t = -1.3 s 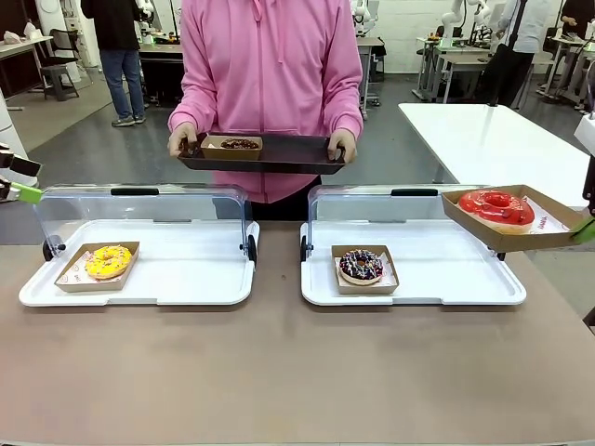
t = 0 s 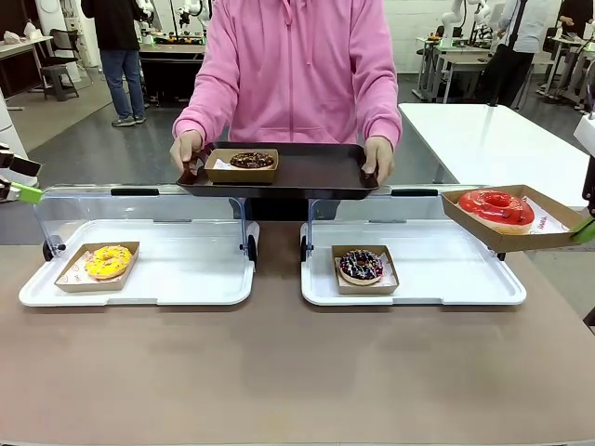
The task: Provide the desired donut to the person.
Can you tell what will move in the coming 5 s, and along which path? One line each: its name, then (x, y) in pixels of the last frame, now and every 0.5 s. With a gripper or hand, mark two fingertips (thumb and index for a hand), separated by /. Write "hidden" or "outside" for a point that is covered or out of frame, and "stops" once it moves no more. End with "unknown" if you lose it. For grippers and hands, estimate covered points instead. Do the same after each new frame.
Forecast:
red glazed donut in cardboard box: (512, 217) (512, 217) (512, 217) (434, 174) (382, 159) (342, 154) (318, 154) (317, 159) (317, 163) (314, 146) (361, 131)
black serving tray: (277, 170) (278, 171) (278, 171) (278, 171) (278, 171) (278, 171) (278, 171) (278, 171) (278, 171) (277, 154) (339, 143)
chocolate donut in cardboard box: (242, 165) (242, 166) (242, 166) (242, 166) (242, 166) (242, 166) (242, 166) (242, 166) (242, 166) (244, 151) (320, 144)
hand on the left: (186, 161)/(190, 173) (186, 163)/(190, 174) (186, 165)/(190, 175) (186, 165)/(191, 176) (186, 165)/(191, 176) (186, 165)/(191, 176) (186, 165)/(191, 176) (186, 165)/(191, 176) (186, 165)/(191, 176) (192, 149)/(193, 162) (282, 146)/(288, 164)
hand on the right: (367, 172)/(378, 183) (367, 174)/(379, 185) (368, 175)/(380, 186) (368, 175)/(380, 186) (369, 175)/(381, 186) (370, 175)/(381, 187) (370, 176)/(381, 187) (370, 176)/(381, 187) (369, 176)/(380, 187) (363, 152)/(372, 164) outside
robot's right gripper: (579, 239)/(579, 240) (579, 239)/(579, 240) (579, 239)/(579, 240) (498, 187)/(498, 188) (361, 136)/(361, 136) (350, 158)/(350, 158) (348, 162)/(348, 162) (342, 151)/(348, 181) (336, 143)/(342, 174) (339, 147)/(347, 179) (341, 148)/(349, 179)

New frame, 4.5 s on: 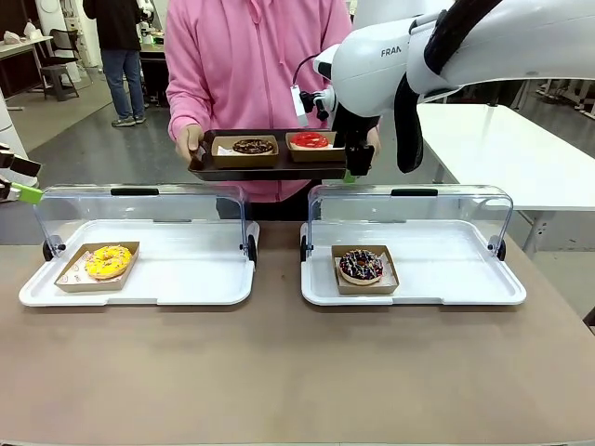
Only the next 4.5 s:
red glazed donut in cardboard box: (314, 146) (361, 131) (410, 125) hidden hidden hidden (480, 154) stops
black serving tray: (277, 154) (339, 143) (417, 141) (482, 159) (494, 164) stops
chocolate donut in cardboard box: (244, 151) (320, 144) (419, 144) (493, 165) (507, 171) stops
hand on the left: (192, 149)/(193, 162) (282, 146)/(288, 164) (409, 150)/(416, 162) (498, 169)/(504, 180) (462, 182)/(465, 194) (399, 193)/(397, 207) (348, 202)/(343, 217) (351, 202)/(345, 218) (367, 205)/(362, 221) (365, 206)/(359, 222)
hand on the right: (363, 152)/(372, 164) outside outside outside outside outside outside (363, 180)/(358, 190) outside outside
robot's right gripper: (339, 147)/(347, 179) (341, 148)/(349, 179) (340, 146)/(348, 178) (342, 146)/(350, 177) (430, 130)/(435, 165) (495, 161)/(499, 199) (507, 167)/(507, 202) (525, 169)/(521, 202) (538, 158)/(527, 189) (535, 155)/(523, 186)

